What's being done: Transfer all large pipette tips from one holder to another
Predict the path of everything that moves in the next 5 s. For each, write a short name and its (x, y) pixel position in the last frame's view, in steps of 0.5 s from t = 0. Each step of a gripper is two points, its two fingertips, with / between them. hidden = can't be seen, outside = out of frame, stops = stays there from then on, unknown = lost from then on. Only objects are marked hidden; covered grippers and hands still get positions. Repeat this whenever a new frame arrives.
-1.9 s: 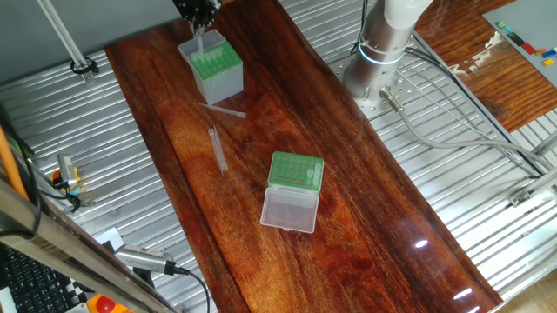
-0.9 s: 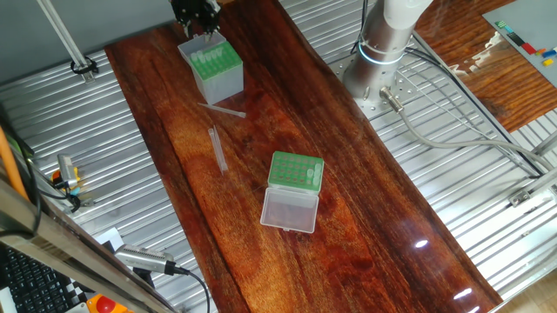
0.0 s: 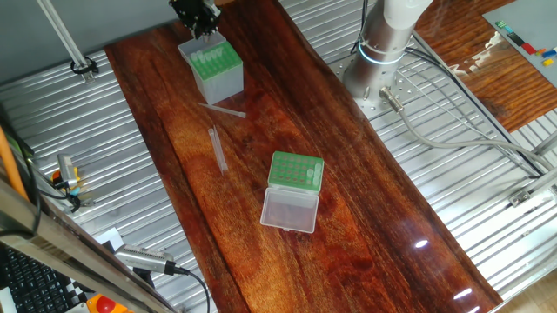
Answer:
gripper: (207, 42)/(200, 40) (235, 66)/(228, 64) (248, 80)/(240, 79) (273, 109)/(261, 106) (290, 129)/(281, 126) (306, 149)/(294, 146) (312, 157)/(296, 152) (317, 162)/(306, 159) (325, 164)/(310, 159) (329, 167)/(314, 162) (327, 168)/(315, 163)

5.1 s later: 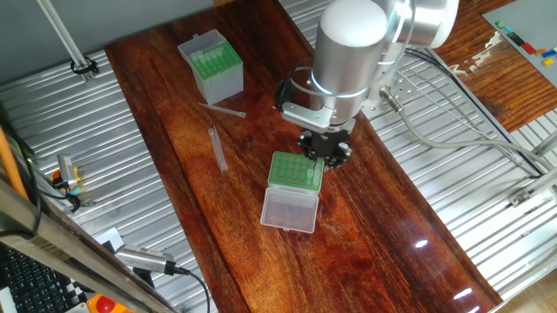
clear pipette tip: (317, 174) (316, 174) (316, 169) (319, 160) (320, 153) (320, 149) (321, 144) (319, 141) (317, 138) (296, 122) (275, 105)
gripper: (325, 168)/(316, 164) (322, 168)/(315, 166) (321, 158)/(317, 157) (323, 147)/(319, 146) (324, 142)/(321, 140) (325, 136)/(321, 134) (325, 131)/(321, 130) (326, 126)/(321, 125) (325, 126)/(321, 125) (300, 108)/(296, 107) (273, 90)/(269, 90)

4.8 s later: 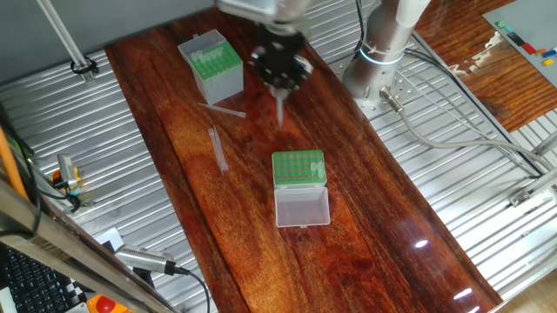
clear pipette tip: (280, 108) (268, 100) (247, 76) (231, 57) (223, 47) (213, 40) (201, 36) (189, 32) (188, 38) stops
gripper: (280, 93)/(276, 92) (266, 82)/(262, 81) (238, 52)/(234, 51) (233, 46)/(230, 45) (215, 28)/(211, 27) (213, 24)/(209, 23) (185, 15)/(181, 14) (187, 16)/(183, 15) (187, 23)/(184, 22) (188, 25)/(184, 24) (190, 27)/(187, 26)

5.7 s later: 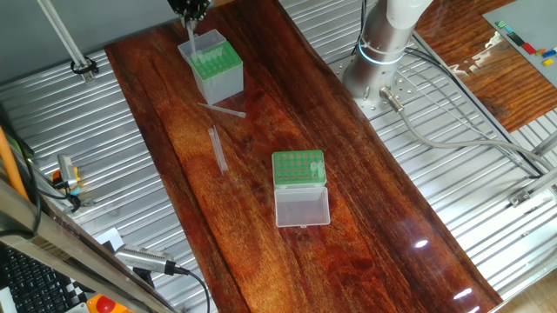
clear pipette tip: (193, 44) (196, 43) (192, 48) (192, 53) (195, 64) (197, 69) stops
clear pipette tip: (223, 110) (223, 110) (223, 110) (220, 118) (216, 122) stops
gripper: (192, 29)/(188, 28) (196, 29)/(192, 27) (193, 31)/(189, 30) (192, 36)/(188, 35) (194, 37)/(185, 34) (195, 29)/(180, 25) (192, 30)/(183, 26) (200, 40)/(193, 37) (230, 65)/(223, 63) (241, 79)/(234, 76) (272, 109)/(258, 103)

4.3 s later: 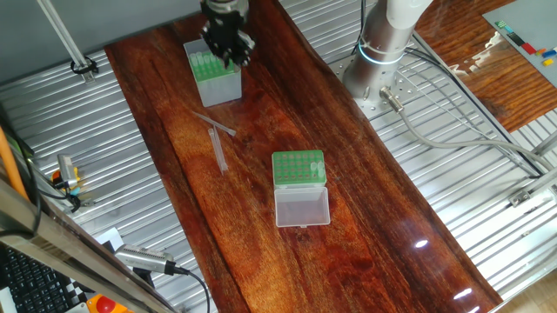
gripper: (236, 71)/(229, 68) (264, 102)/(252, 97) (278, 122)/(271, 119) (305, 152)/(298, 149) (310, 155)/(303, 152) (310, 164)/(302, 160) stops

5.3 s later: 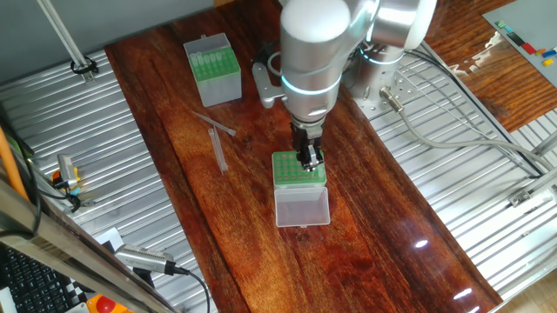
clear pipette tip: (312, 174) (312, 174) (313, 175) (313, 175) (313, 175) (313, 175) (313, 174) (312, 171) (312, 166) (313, 158) (313, 150)
gripper: (307, 167)/(304, 160) (310, 167)/(307, 160) (312, 167)/(310, 161) (313, 172)/(311, 165) (314, 169)/(311, 162) (314, 167)/(313, 164) (313, 165)/(311, 163) (310, 159)/(309, 156) (313, 153)/(311, 151) (314, 142)/(311, 140) (315, 132)/(313, 129)

